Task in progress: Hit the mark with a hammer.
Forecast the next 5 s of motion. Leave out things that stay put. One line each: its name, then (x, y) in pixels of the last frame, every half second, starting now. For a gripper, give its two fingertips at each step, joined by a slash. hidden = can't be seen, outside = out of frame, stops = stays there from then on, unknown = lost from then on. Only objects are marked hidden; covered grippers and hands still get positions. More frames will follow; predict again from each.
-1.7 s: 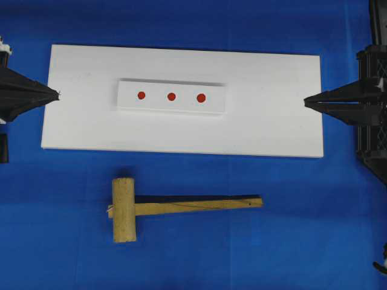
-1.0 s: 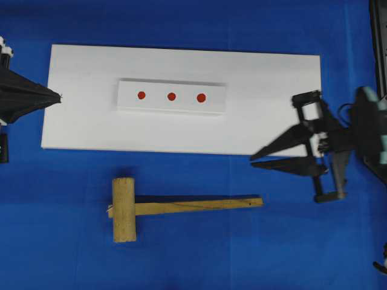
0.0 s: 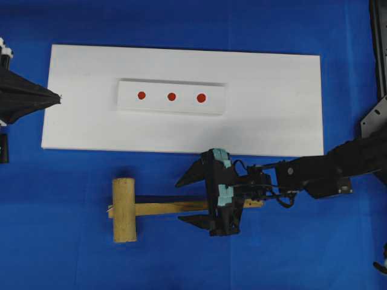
wooden mallet: (185, 208) (184, 208) (184, 208) (184, 202) (186, 153) (185, 115) (180, 96) stops
left gripper: (61, 97)/(61, 102) (61, 98)/(61, 102) (61, 98)/(61, 103) (62, 99)/(62, 104) (62, 99)/(62, 104) (62, 99)/(62, 104) (62, 99)/(62, 104) (62, 99)/(62, 104) (62, 92)/(61, 107) (76, 75)/(74, 116) (108, 75)/(108, 115)
right gripper: (175, 185)/(178, 217) (173, 192)/(174, 215) (170, 198)/(170, 213) (170, 191)/(171, 206) (173, 145)/(174, 159) (170, 106)/(171, 120) (162, 83)/(166, 99) (159, 85)/(164, 101) (159, 82)/(164, 98) stops

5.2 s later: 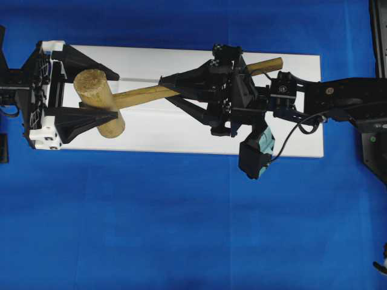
wooden mallet: (179, 95) (179, 93) (178, 94) (178, 95) (178, 98) (178, 100) (179, 101) (184, 102) (189, 103) (197, 97) (203, 81)
left gripper: (119, 77)/(118, 115) (121, 84)/(121, 109) (121, 85)/(121, 110) (120, 85)/(120, 111) (117, 89)/(116, 118) (118, 92)/(117, 120) (119, 93)/(117, 122) (111, 90)/(109, 125) (103, 86)/(100, 128) (78, 86)/(75, 128) (60, 86)/(56, 128)
right gripper: (159, 82)/(164, 98) (159, 80)/(164, 95) (162, 74)/(167, 98) (165, 68)/(169, 100) (183, 72)/(185, 109) (178, 76)/(180, 110) (177, 92)/(178, 105) (184, 94)/(185, 105) (191, 95)/(192, 106) (198, 90)/(199, 101) (204, 78)/(203, 88)

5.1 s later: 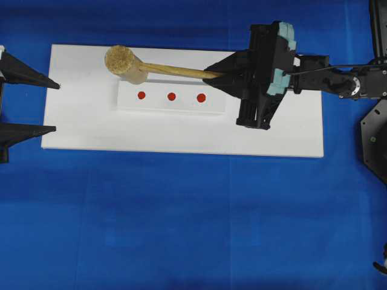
wooden mallet: (203, 72) (198, 80) (198, 88) (223, 75) (232, 85) (240, 82) (258, 76) (267, 78) (267, 85) (264, 89) (229, 100)
right gripper: (204, 70)/(203, 80) (199, 77)/(198, 87) (199, 89)/(198, 98) (222, 76)/(220, 86) (231, 84)/(229, 93) (239, 82)/(236, 91) (257, 77)/(254, 87) (267, 79)/(264, 90) (267, 86)/(264, 96) (264, 89)/(261, 100) (229, 98)/(228, 108)

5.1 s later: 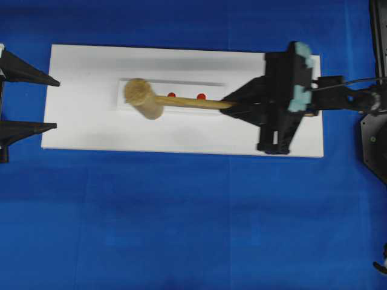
wooden mallet: (221, 103) (200, 103) (188, 103) (186, 106) (184, 107) (184, 107) (183, 107) (183, 109) (180, 113) (178, 120) (178, 120)
left gripper: (60, 84)/(57, 126) (64, 83)/(62, 124) (83, 83)/(82, 123) (119, 84)/(119, 122) (133, 89)/(133, 119) (133, 92)/(134, 117) (133, 93)/(134, 118) (129, 95)/(131, 117) (125, 106)/(129, 118) (127, 120)/(130, 123) (127, 120)/(130, 123)
right gripper: (221, 100)/(220, 111) (202, 101)/(201, 111) (190, 101)/(189, 112) (188, 104)/(187, 114) (187, 105)/(186, 115) (187, 98)/(186, 118) (187, 88)/(184, 124) (186, 84)/(184, 121) (187, 85)/(186, 122) (187, 87)/(187, 124) (182, 94)/(185, 125)

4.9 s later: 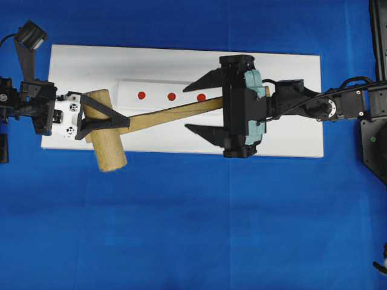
wooden mallet: (178, 120) (178, 123) (178, 123) (178, 123) (201, 118) (212, 111) (202, 145) (193, 180) (190, 198) (190, 204) (188, 205)
left gripper: (127, 120)/(130, 123) (128, 120)/(130, 123) (125, 117)/(130, 124) (123, 115)/(130, 124) (103, 113)/(108, 121) (85, 113)/(90, 123) (85, 97)/(88, 123) (85, 86)/(87, 119) (84, 83)/(87, 116) stops
right gripper: (183, 91)/(185, 126) (179, 107)/(182, 123) (179, 109)/(182, 123) (179, 109)/(182, 123) (202, 107)/(203, 122) (213, 103)/(213, 118) (204, 137)/(204, 152) (194, 171)/(194, 185) (190, 189)/(191, 203) (189, 195)/(190, 208) (189, 196)/(190, 209)

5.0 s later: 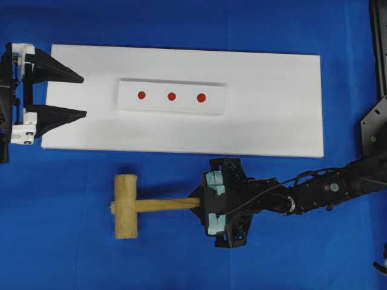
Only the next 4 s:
left gripper: (83, 80)/(86, 114) (83, 80)/(86, 114) (83, 80)/(86, 114) (83, 80)/(86, 114) (83, 81)/(86, 114) (83, 81)/(86, 114) (61, 76)/(61, 114) (47, 82)/(47, 120) (39, 89)/(38, 126)
right gripper: (189, 196)/(190, 209) (195, 197)/(196, 211) (190, 185)/(193, 216) (190, 183)/(194, 218) (198, 145)/(197, 181) (219, 94)/(213, 129) (266, 74)/(259, 111) (295, 78)/(289, 114) (313, 83)/(308, 119)

